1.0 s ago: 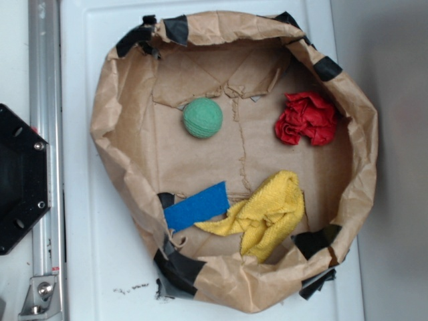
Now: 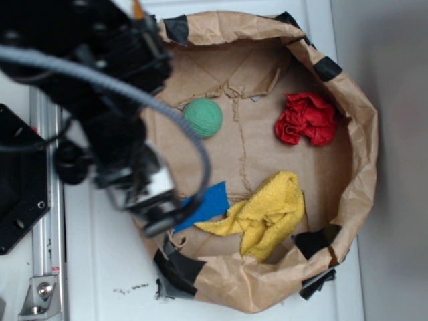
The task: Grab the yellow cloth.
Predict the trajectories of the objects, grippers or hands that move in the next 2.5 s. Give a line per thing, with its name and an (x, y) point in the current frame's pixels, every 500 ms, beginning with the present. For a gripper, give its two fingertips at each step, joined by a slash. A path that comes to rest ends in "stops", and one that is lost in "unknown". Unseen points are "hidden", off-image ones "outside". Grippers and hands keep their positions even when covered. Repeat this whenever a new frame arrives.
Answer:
yellow cloth: (263, 215) (263, 215) (263, 217) (265, 217) (280, 199) (293, 151)
blue rectangular sponge: (197, 207) (197, 207) (197, 207) (200, 209) (213, 219) (229, 217)
black robot gripper: (94, 144)/(137, 120) (206, 153)/(254, 133) (242, 197)/(292, 179) (258, 210)/(291, 195) (284, 191)/(301, 185) (284, 144)/(302, 142)

